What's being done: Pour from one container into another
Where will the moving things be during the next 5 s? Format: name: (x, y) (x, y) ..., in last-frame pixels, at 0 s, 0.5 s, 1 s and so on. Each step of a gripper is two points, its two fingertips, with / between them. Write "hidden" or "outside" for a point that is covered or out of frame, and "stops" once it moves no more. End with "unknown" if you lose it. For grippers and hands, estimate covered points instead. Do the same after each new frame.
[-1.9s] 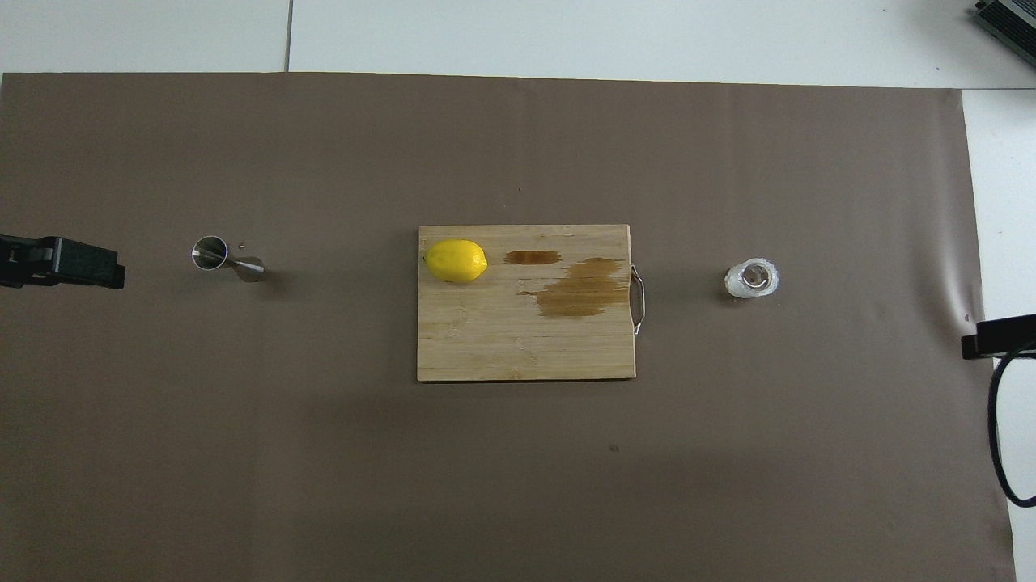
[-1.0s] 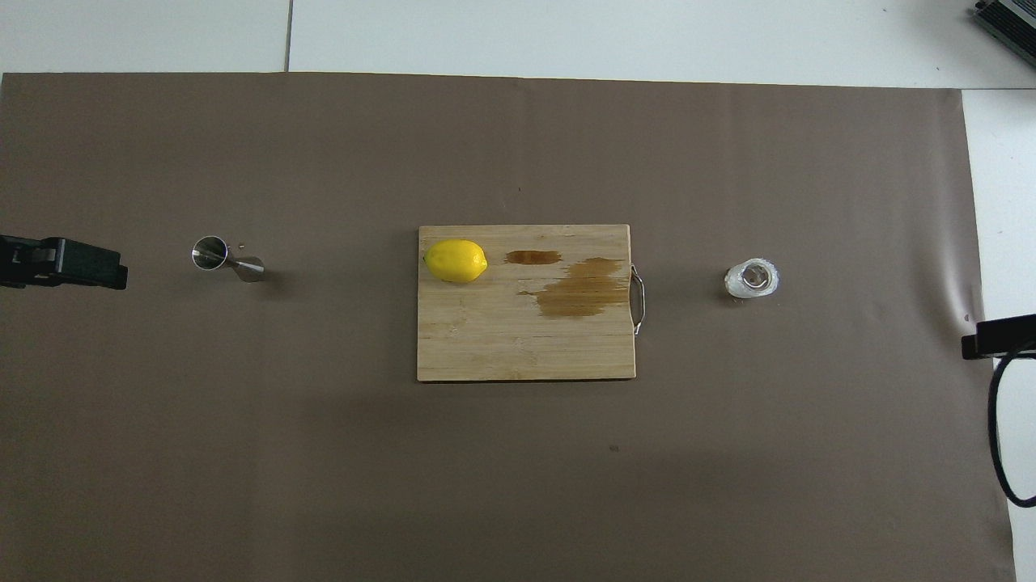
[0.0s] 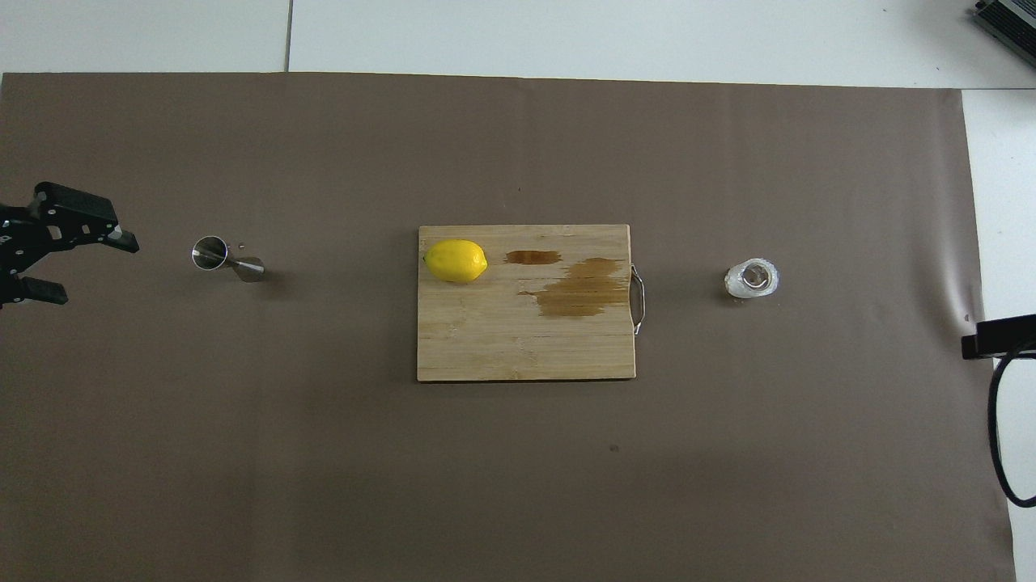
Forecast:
robot's left gripper: (129, 255)/(54, 295) (117, 204)/(83, 276) (105, 197)/(110, 269) (147, 220)/(152, 283) (179, 235)/(188, 295) (184, 228)/(201, 285) (191, 223)/(209, 280) (192, 222)/(210, 279) (197, 223)/(215, 280) stops

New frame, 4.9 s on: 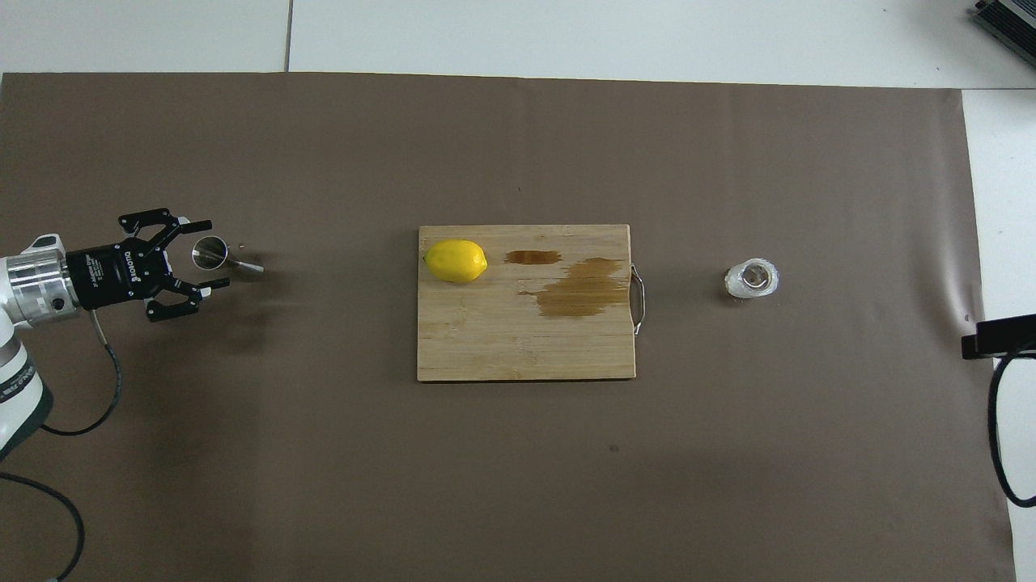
metal jigger: (227, 259) (227, 259) (224, 250) (260, 239) (340, 226) (423, 218) (504, 234) (554, 247) (578, 256) (589, 267) (590, 271)
robot's left gripper: (203, 223)/(221, 275) (212, 231)/(223, 263) (212, 230)/(222, 260) (229, 210)/(238, 242) (313, 202)/(320, 236) (401, 184)/(414, 215) (481, 200)/(501, 226) (546, 219)/(566, 245) (570, 232)/(587, 260) (576, 241)/(592, 269) (578, 246)/(595, 274)

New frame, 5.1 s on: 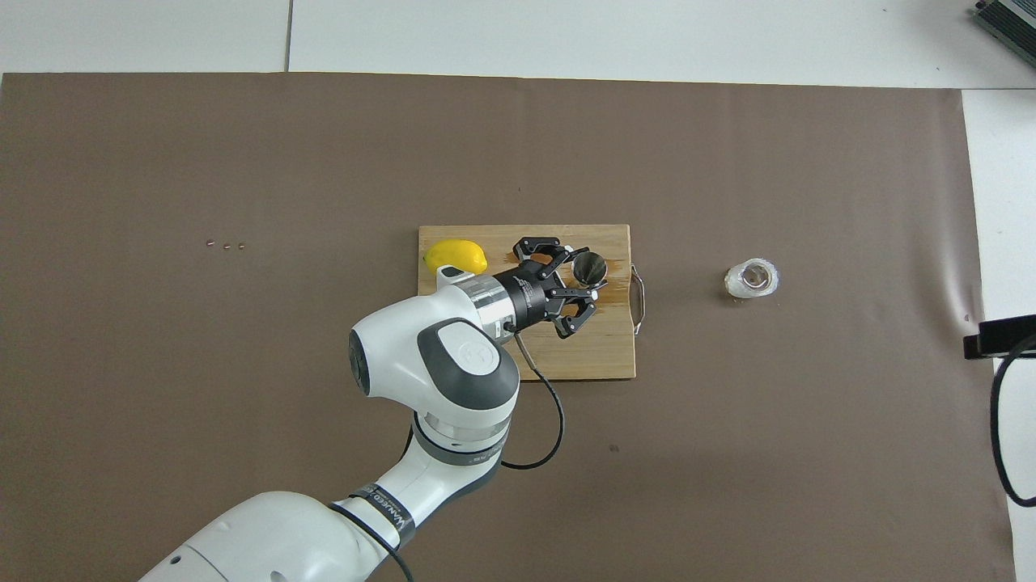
robot's left gripper: (578, 247)/(594, 274) (575, 244)/(595, 278) (562, 235)/(592, 288) (563, 247)/(591, 300) (559, 275)/(580, 329) (536, 261)/(555, 316) (514, 255)/(529, 315) (486, 260)/(488, 322) (439, 264)/(425, 327) (379, 260)/(348, 319) (298, 248)/(250, 299)
robot's right gripper: outside/(973, 349) outside/(972, 349) outside/(964, 356) (1027, 312)/(949, 345) (1012, 273)/(951, 332) (959, 251)/(929, 323) (899, 247)/(890, 311) (824, 234)/(815, 291) (775, 241)/(769, 295) (756, 248)/(753, 301) (745, 257)/(743, 310)

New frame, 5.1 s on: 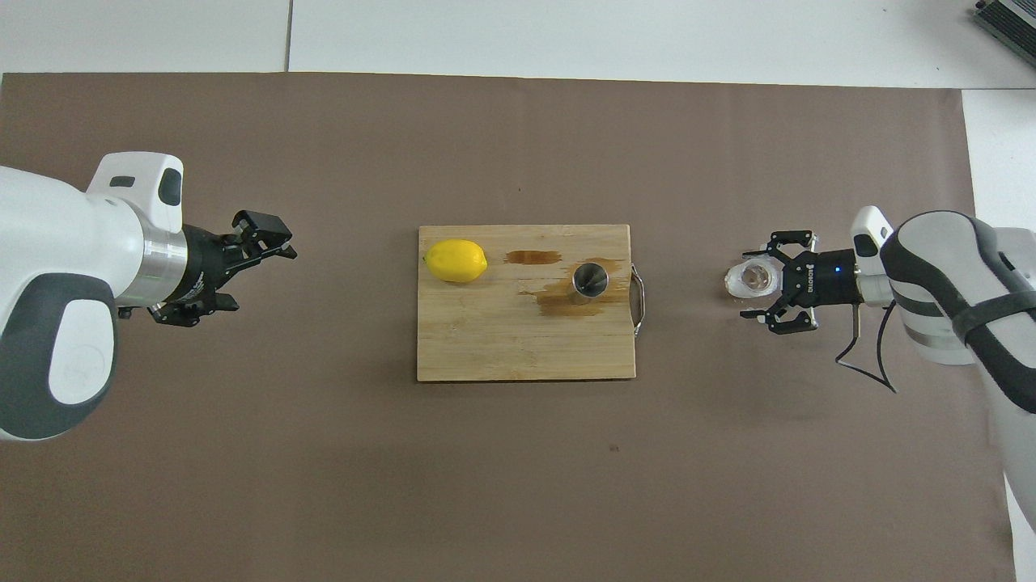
small clear glass: (751, 278) (749, 281) (749, 280) (719, 263) (684, 257) (646, 263) (625, 269) (619, 273) stops
robot's left gripper: (289, 248)/(239, 298) (231, 252)/(165, 280) (160, 261)/(80, 272) (115, 284)/(26, 289) (113, 288)/(24, 292) (107, 296)/(13, 297) stops
robot's right gripper: (743, 257)/(741, 310) (735, 265)/(734, 300) (734, 266)/(733, 295) (708, 249)/(707, 279) (676, 245)/(671, 277) (644, 252)/(638, 284) (625, 255)/(619, 288) stops

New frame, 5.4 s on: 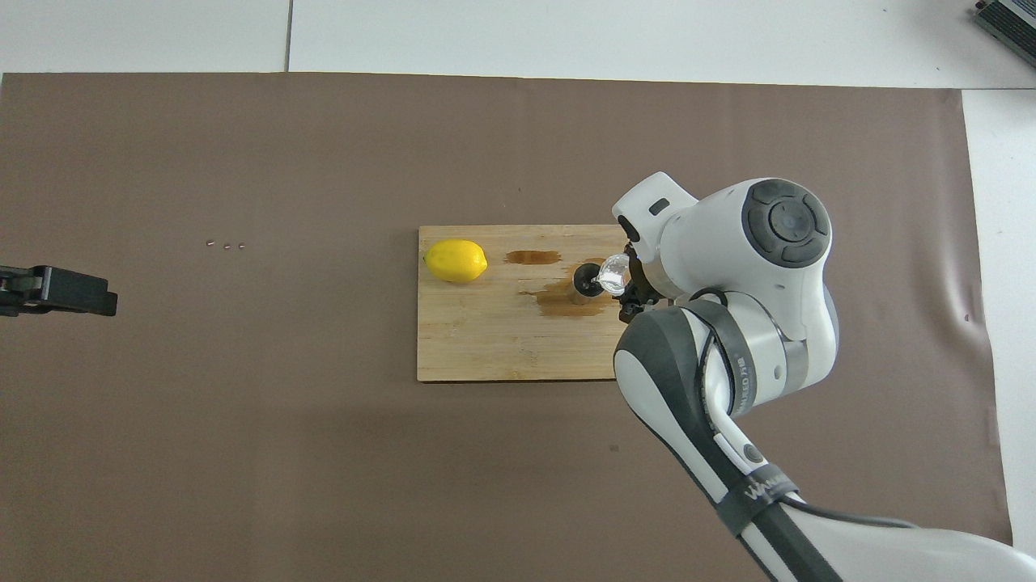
small clear glass: (615, 275) (615, 275) (621, 272) (625, 266) (636, 255) (671, 246) (750, 263) (759, 271) (757, 278) stops
robot's right gripper: (626, 258)/(622, 291) (621, 260)/(618, 293) (628, 257)/(623, 290) (629, 255)/(622, 287) (631, 245)/(623, 277) (657, 235)/(650, 267) (736, 245)/(732, 276) (747, 257)/(742, 287) (738, 262)/(734, 291) (742, 267)/(739, 296) (750, 254)/(745, 307)

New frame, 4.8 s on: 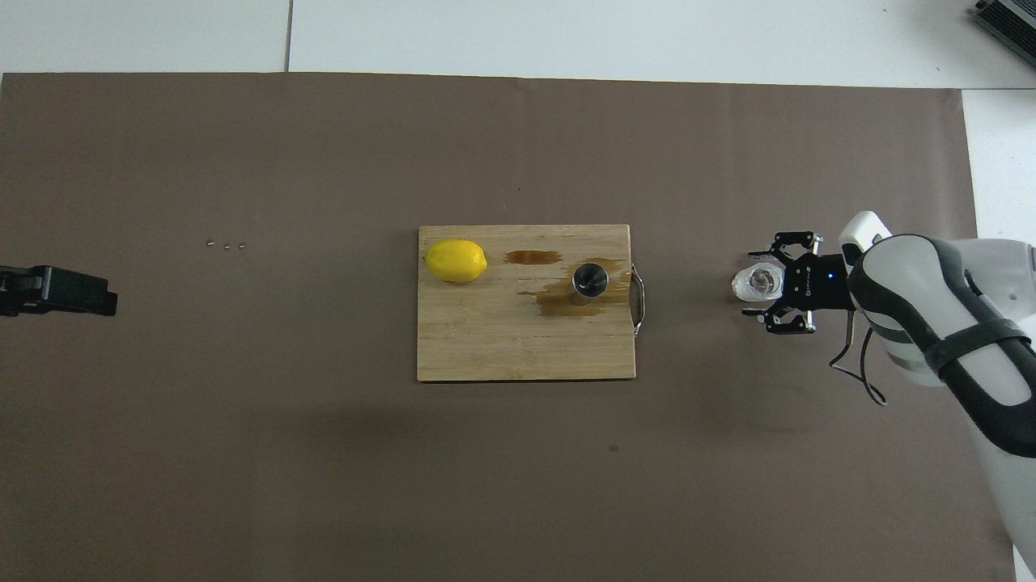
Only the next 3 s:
robot's right gripper: (746, 260)/(742, 304) (755, 249)/(749, 305) (795, 257)/(779, 313) (802, 268)/(767, 310) (848, 303)/(792, 320) (904, 329)/(830, 324) (1017, 306)/(926, 298)

